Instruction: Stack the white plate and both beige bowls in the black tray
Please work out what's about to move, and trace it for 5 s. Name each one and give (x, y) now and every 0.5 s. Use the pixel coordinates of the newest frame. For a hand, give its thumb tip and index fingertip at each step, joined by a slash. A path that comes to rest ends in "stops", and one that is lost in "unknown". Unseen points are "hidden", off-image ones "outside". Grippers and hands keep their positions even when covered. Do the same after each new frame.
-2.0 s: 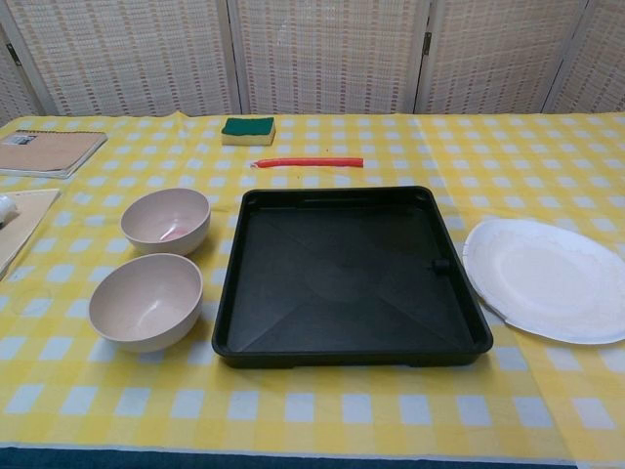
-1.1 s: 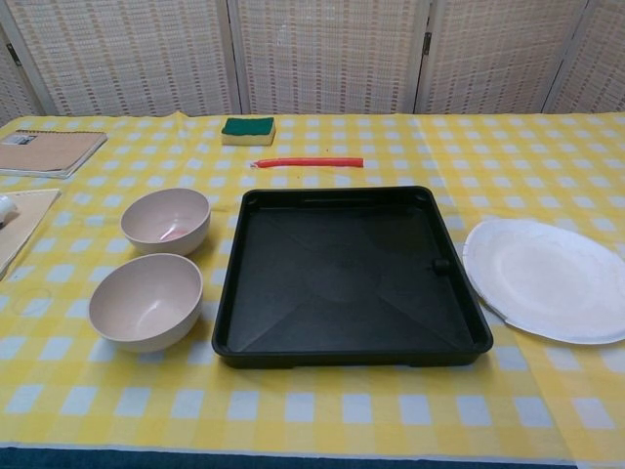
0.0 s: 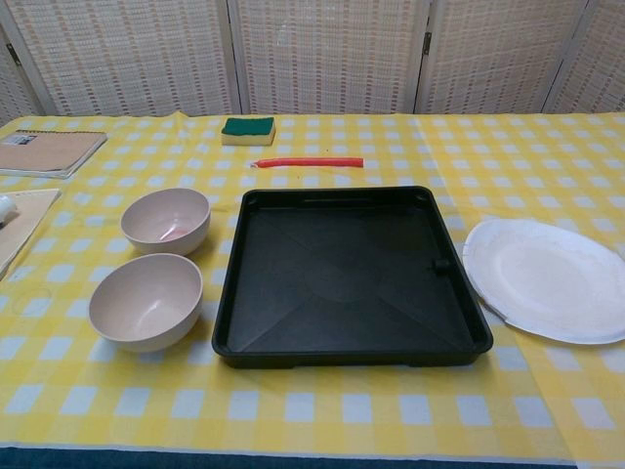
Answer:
white paper plate: (553, 280) (553, 280) (550, 279) (542, 275) (536, 274) (537, 249) (545, 102) (434, 187) (366, 252) (345, 261) (347, 266)
right robot hand: outside (623, 296)/(623, 268) (623, 293)/(621, 272) (623, 291)/(612, 274) (619, 285)/(606, 270) (620, 243)/(611, 226) outside (511, 210)/(501, 194) (451, 244)/(436, 230) (430, 257)/(390, 230) (439, 259)/(365, 174)

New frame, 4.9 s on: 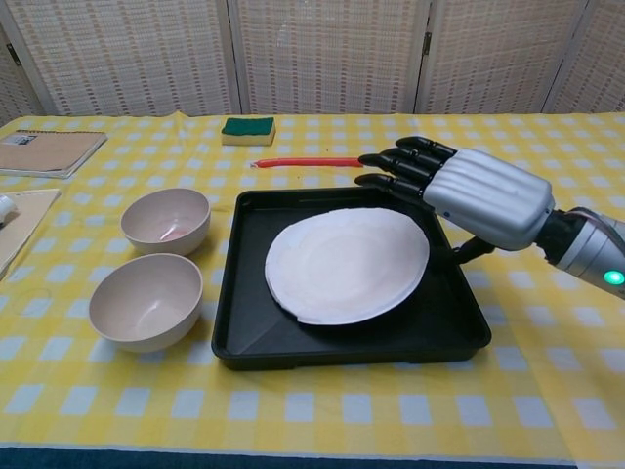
beige bowl: (146, 303) (146, 303) (146, 303) (146, 303) (146, 303) (146, 303) (146, 303) (146, 301) (145, 284) (148, 245) (211, 219)
left robot hand: outside outside outside outside (18, 331)/(49, 274) (66, 348)/(92, 303) (102, 352)/(121, 313) (114, 348)/(123, 323) (115, 333)/(116, 319) (120, 296)/(118, 284) (181, 269)/(180, 257)
right robot hand: (433, 261)/(356, 181) (483, 247)/(419, 132) outside outside outside outside outside outside outside outside outside

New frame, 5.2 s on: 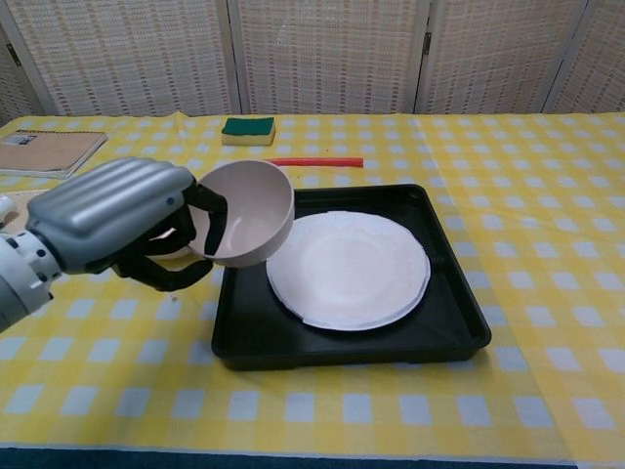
beige bowl: (240, 214) (307, 217) (330, 229) (344, 245) (349, 254) stops
beige bowl with pink stain: (166, 224) (166, 224) (166, 224) (166, 224) (166, 224) (166, 224) (166, 224) (167, 223) (173, 222) (192, 217) (223, 195)
left robot hand: (210, 264)/(209, 252) (278, 257)/(279, 245) (304, 269)/(306, 258) (317, 287)/(339, 239) (279, 276)/(313, 212) (191, 246)/(213, 214) (153, 254)/(169, 232) (152, 252)/(162, 233) (154, 248)/(156, 235) (162, 240)/(164, 228) (192, 229)/(194, 217)

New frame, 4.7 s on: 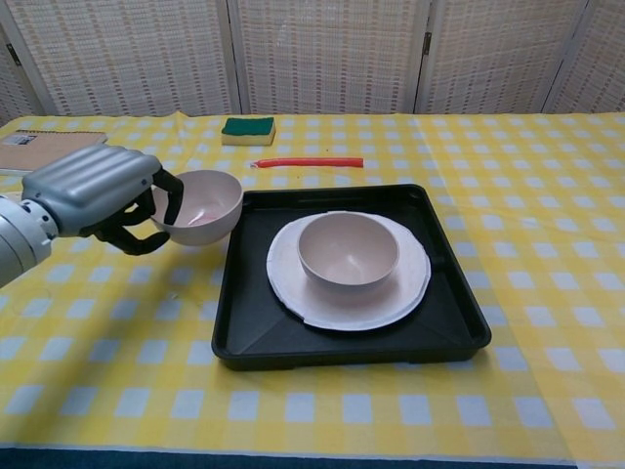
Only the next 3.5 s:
beige bowl with pink stain: (196, 207) (241, 188) (304, 205) (342, 234) (347, 244) stops
left robot hand: (167, 234)/(168, 223) (209, 226)/(211, 214) (270, 243)/(272, 232) (306, 269)/(308, 257) (321, 279)/(332, 256) outside outside outside

